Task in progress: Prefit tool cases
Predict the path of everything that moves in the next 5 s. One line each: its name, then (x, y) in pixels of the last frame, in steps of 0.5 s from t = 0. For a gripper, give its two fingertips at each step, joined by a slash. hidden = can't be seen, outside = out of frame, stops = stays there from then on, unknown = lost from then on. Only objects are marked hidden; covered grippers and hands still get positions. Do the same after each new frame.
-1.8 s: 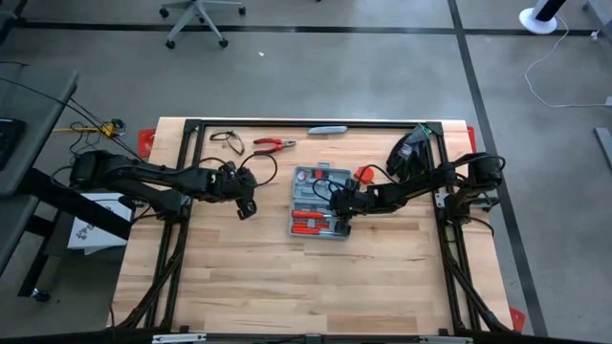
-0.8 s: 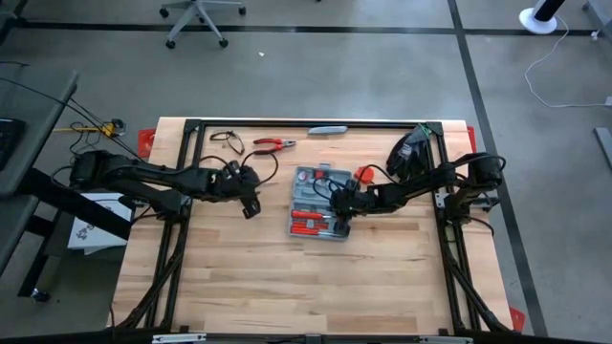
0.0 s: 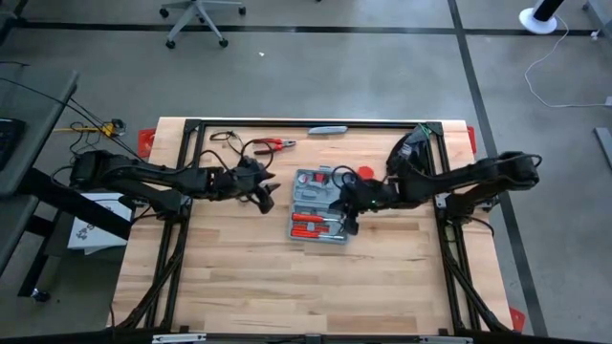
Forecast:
red-handled hammer: (318, 219) (318, 219) (318, 219) (315, 218) (312, 218) (309, 217) (309, 217) (309, 213) stops
red-handled screwdriver: (317, 234) (317, 234) (317, 234) (312, 234) (308, 233) (306, 232) (306, 232) (306, 228) (306, 227) stops
robot's left gripper: (276, 175)/(280, 183) (278, 171)/(283, 180) (281, 177)/(285, 185) (298, 199)/(298, 200) (301, 206)/(302, 212) (295, 203)/(295, 216) (296, 208)/(296, 220) (294, 208)/(294, 212) (298, 205)/(298, 205) (286, 198)/(286, 198) (294, 196)/(294, 196)
robot's right gripper: (330, 206)/(330, 206) (336, 204)/(336, 204) (346, 207)/(346, 207) (346, 220)/(346, 220) (341, 222)/(341, 222) (338, 222)/(338, 222) (338, 222)/(338, 222) (337, 218)/(337, 218) (337, 207)/(337, 207) (342, 205)/(342, 205) (333, 213)/(333, 213)

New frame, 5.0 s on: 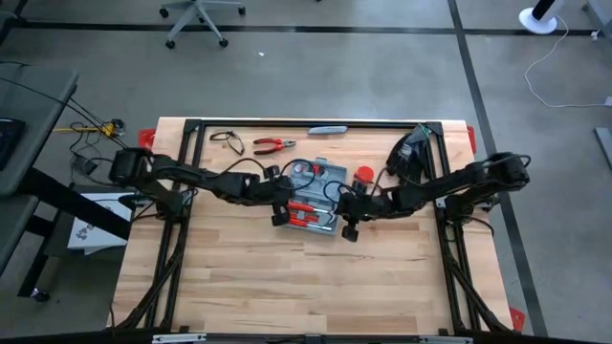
grey plastic tool case: (316, 197) (312, 192) (315, 190) (318, 188) (323, 186) (327, 184) (329, 183) (330, 184) (326, 185) (320, 186) (320, 188)
red-handled hammer: (310, 209) (306, 204) (306, 201) (307, 199) (310, 196) (312, 192) (312, 189) (313, 191) (315, 196) (315, 198) (318, 200)
red-handled screwdriver: (306, 224) (301, 220) (300, 216) (300, 213) (301, 210) (302, 205) (301, 202) (302, 203) (309, 209) (314, 213) (318, 216)
red tape measure: (364, 175) (364, 175) (365, 175) (366, 175) (368, 175) (372, 176) (378, 176) stops
robot's left gripper: (293, 195)/(293, 196) (297, 203)/(297, 205) (294, 198)/(293, 208) (293, 185)/(292, 194) (296, 182)/(296, 190) (298, 182)/(298, 182) (300, 177)/(300, 178) (289, 178)/(289, 178) (285, 194)/(285, 194) (287, 214)/(287, 214) (298, 206)/(298, 206)

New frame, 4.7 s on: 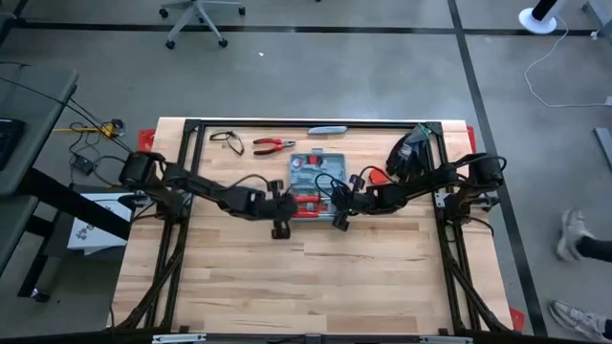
red-handled hammer: (315, 199) (320, 202) (320, 202) (320, 202) (318, 199) (316, 197) (315, 194) (317, 191) (317, 189) (315, 186) (296, 178)
robot's left gripper: (294, 208)/(294, 208) (298, 206)/(298, 206) (301, 205)/(301, 205) (302, 203)/(302, 203) (303, 202)/(303, 202) (302, 198)/(302, 205) (297, 185)/(298, 195) (298, 182)/(299, 191) (301, 191)/(302, 195) (303, 190)/(304, 193) (292, 177)/(293, 179)
robot's right gripper: (336, 203)/(336, 203) (340, 200)/(340, 200) (343, 198)/(343, 198) (347, 195)/(347, 195) (344, 199)/(344, 199) (342, 200)/(342, 200) (342, 200)/(342, 200) (341, 200)/(341, 200) (342, 197)/(342, 197) (345, 194)/(345, 194) (352, 188)/(352, 188)

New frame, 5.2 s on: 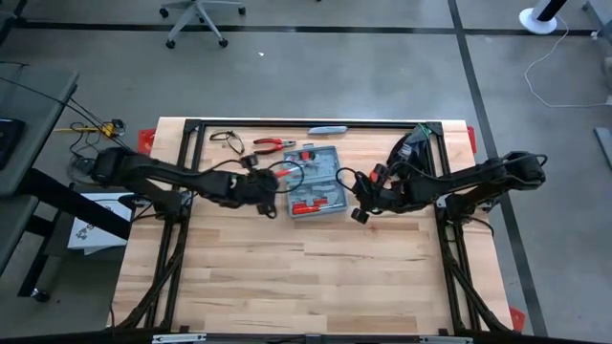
red-handled hammer: (284, 173) (264, 180) (244, 188) (224, 195) stops
robot's left gripper: (271, 175)/(272, 177) (223, 183)/(224, 185) (209, 196)/(211, 198) (210, 198)/(216, 203) (210, 196)/(216, 202) (267, 192)/(271, 199) (298, 192)/(299, 199) (308, 201)/(309, 208) stops
robot's right gripper: (354, 188)/(354, 188) (353, 188)/(353, 188) (353, 188)/(353, 188) (353, 188)/(353, 188) (353, 188)/(353, 188) (346, 188)/(346, 188) (332, 193)/(332, 193) (338, 203)/(338, 203) stops

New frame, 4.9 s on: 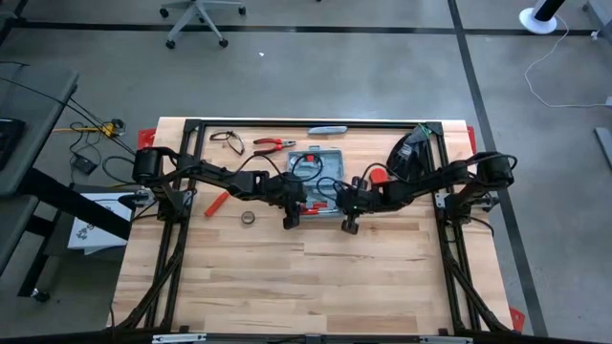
red-handled screwdriver: (316, 211) (316, 211) (312, 210) (312, 209) (312, 208) (296, 202) (271, 193) (245, 184) (247, 181) (247, 177) (244, 173)
robot's left gripper: (307, 201)/(308, 209) (307, 201)/(308, 209) (309, 204)/(310, 212) (298, 199)/(300, 212) (299, 205)/(299, 209) (296, 198)/(296, 201) (249, 181)/(250, 184) (232, 184)/(235, 189) (229, 183)/(235, 191) (243, 196)/(247, 204) (244, 176)/(248, 182)

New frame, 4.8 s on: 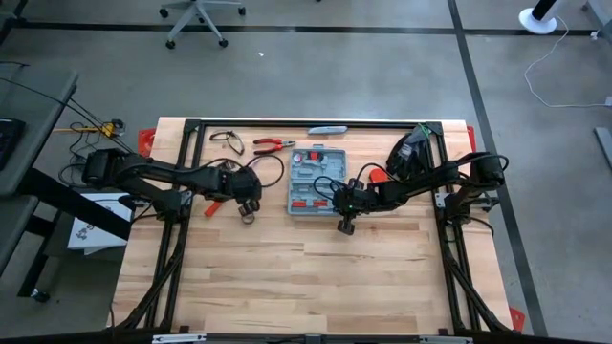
robot's left gripper: (245, 181)/(249, 188) (236, 177)/(240, 182) (227, 167)/(232, 172) (263, 168)/(267, 173) (280, 172)/(284, 177) (291, 185)/(293, 191) (291, 203)/(292, 209) (299, 207)/(300, 214) (297, 196)/(298, 202) (296, 199)/(297, 206) (298, 204)/(299, 212)
robot's right gripper: (339, 211)/(339, 211) (339, 210)/(339, 210) (339, 210)/(339, 210) (335, 208)/(335, 208) (330, 207)/(330, 207) (330, 208)/(330, 208) (329, 199)/(329, 199) (333, 191)/(333, 191) (342, 199)/(342, 199) (345, 200)/(345, 200) (337, 205)/(337, 205)

